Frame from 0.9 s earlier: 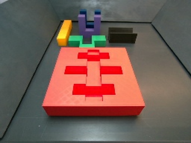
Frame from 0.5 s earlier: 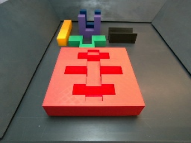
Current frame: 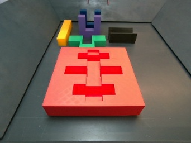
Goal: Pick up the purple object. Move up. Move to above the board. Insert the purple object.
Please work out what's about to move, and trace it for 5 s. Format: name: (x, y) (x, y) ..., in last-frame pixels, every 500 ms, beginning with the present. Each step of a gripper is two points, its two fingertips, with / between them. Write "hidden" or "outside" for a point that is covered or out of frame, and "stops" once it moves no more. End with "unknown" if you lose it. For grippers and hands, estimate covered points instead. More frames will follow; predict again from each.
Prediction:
purple U-shaped block: (89, 26) (89, 26) (89, 26) (89, 26) (89, 26) (90, 26) (91, 25) (92, 25) (92, 24) (94, 21) (94, 4)
gripper: (108, 4)/(89, 3) (114, 9)/(96, 9) (114, 12)/(95, 12) (111, 14)/(92, 14) (109, 17)/(91, 17) (108, 21)/(90, 20) (103, 23)/(95, 22) (103, 21)/(96, 21) (104, 20)/(96, 20) (106, 17)/(98, 17) outside

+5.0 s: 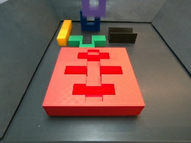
purple U-shaped block: (94, 4) hidden hidden hidden (76, 0) (89, 20) (98, 59) (95, 66) (94, 70) (94, 73) (97, 72)
gripper: outside outside outside outside outside (118, 12)/(98, 12) (126, 50)/(107, 50) (121, 60)/(103, 60) (118, 66)/(101, 66) (119, 67)/(102, 67) (123, 65)/(105, 66)

